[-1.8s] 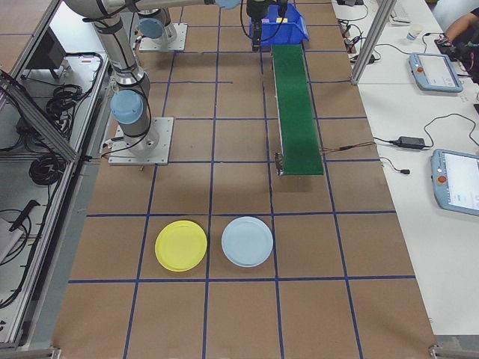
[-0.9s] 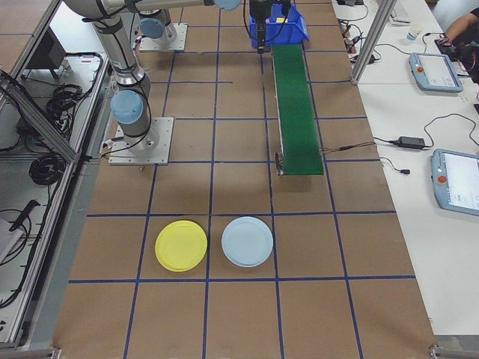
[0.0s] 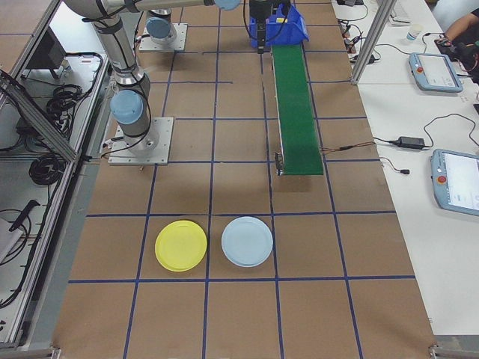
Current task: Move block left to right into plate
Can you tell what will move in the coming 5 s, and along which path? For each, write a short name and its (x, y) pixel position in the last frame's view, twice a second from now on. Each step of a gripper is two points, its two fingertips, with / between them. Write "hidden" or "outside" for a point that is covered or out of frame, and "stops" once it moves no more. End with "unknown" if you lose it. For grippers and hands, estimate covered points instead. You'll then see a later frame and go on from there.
purple block: hidden hidden hidden hidden hidden hidden (277, 13) (284, 34) (285, 40) (286, 46) (286, 51)
robot's left gripper: (274, 3)/(275, 12) (274, 12)/(275, 21) (271, 18)/(272, 27) (268, 26)/(268, 30) (270, 23)/(270, 25) (276, 5)/(276, 7) (284, 9)/(284, 11) (289, 31)/(289, 33) (289, 38)/(290, 41) (288, 39)/(290, 48) (288, 27)/(290, 36)

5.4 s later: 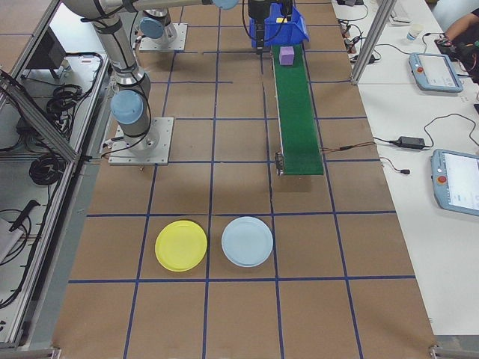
purple block: (287, 55) (287, 60) (288, 64) (288, 68) (289, 73) (290, 77) (290, 82) (291, 88) (292, 93) (292, 98) (292, 103)
robot's left gripper: (289, 12)/(290, 22) (290, 0)/(290, 11) (285, 12)/(285, 21) (282, 20)/(282, 28) (283, 26)/(283, 28) (287, 15)/(287, 17) (288, 8)/(289, 10) (287, 21)/(288, 24) (286, 39)/(287, 41) (288, 42)/(289, 44) (287, 40)/(289, 48)
robot's right gripper: (259, 39)/(260, 54) (261, 39)/(262, 53) (267, 39)/(267, 54) (271, 41)/(272, 56) (274, 44)/(275, 58) (287, 51)/(289, 66) (296, 71)/(299, 88) (298, 95)/(303, 115) (296, 105)/(300, 128) stops

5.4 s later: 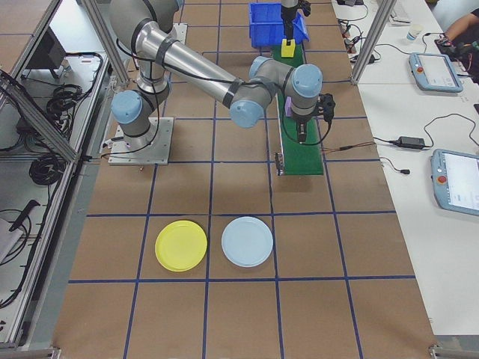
purple block: (293, 107) (293, 113) (294, 118) (295, 123) (296, 127) (297, 132) (294, 143) (276, 182) (257, 221) (250, 232) (246, 238)
yellow block: (288, 49) (289, 52) (289, 56) (290, 60) (291, 64) (291, 68) (292, 72) (292, 77) (293, 81) (293, 86) (294, 91)
robot's left gripper: (287, 37)/(290, 47) (284, 18)/(287, 28) outside outside stops
robot's right gripper: (300, 116)/(301, 138) (297, 114)/(300, 135) (296, 118)/(299, 138) (300, 112)/(300, 132) (298, 113)/(298, 132) (296, 121)/(296, 136) (296, 135)/(296, 140) (298, 159)/(298, 165) (264, 214)/(264, 221) (234, 231)/(234, 239) (238, 236)/(238, 247)

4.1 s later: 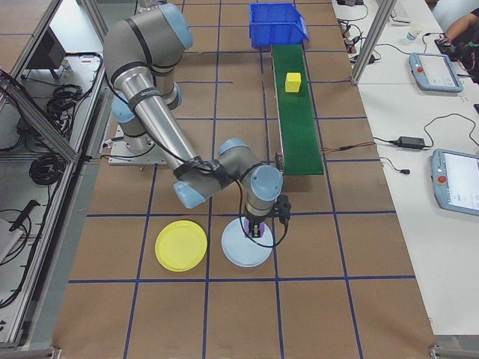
purple block: (254, 227) (250, 233) (245, 239) (242, 242) stops
yellow block: (293, 82) (293, 87) (294, 92) (295, 97) (296, 102) (296, 107) (297, 113) (297, 118) (298, 123) (299, 126) (300, 129)
robot's right gripper: (256, 220)/(257, 227) (233, 232)/(234, 240) (238, 233)/(239, 251) (239, 229)/(240, 254) (246, 222)/(248, 247) (275, 186)/(278, 209) (298, 137)/(300, 157) (301, 109)/(302, 126) (299, 107)/(300, 125) (299, 113)/(300, 130) (300, 125)/(300, 132)

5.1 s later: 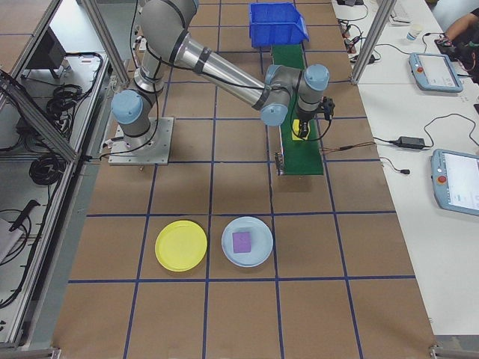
yellow block: (300, 130) (275, 156) (250, 181) (220, 206) (181, 231) (178, 239) (178, 243) stops
robot's right gripper: (300, 126)/(300, 133) (302, 141)/(302, 148) (273, 173)/(273, 181) (215, 204)/(213, 213) (181, 222)/(180, 232) (179, 233)/(178, 249) (180, 230)/(178, 255) (180, 231)/(178, 256) (204, 213)/(203, 239) (248, 154)/(247, 177) (276, 85)/(275, 103)

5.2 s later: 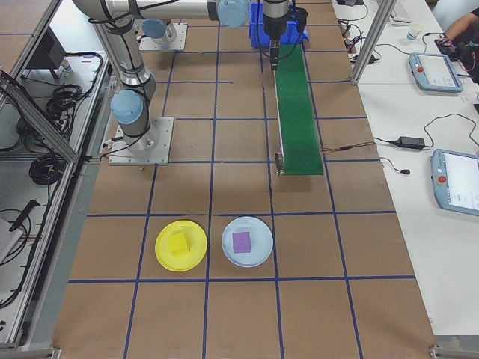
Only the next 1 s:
robot's right gripper: (276, 58)/(275, 74) (266, 38)/(265, 52) (260, 39)/(258, 53)

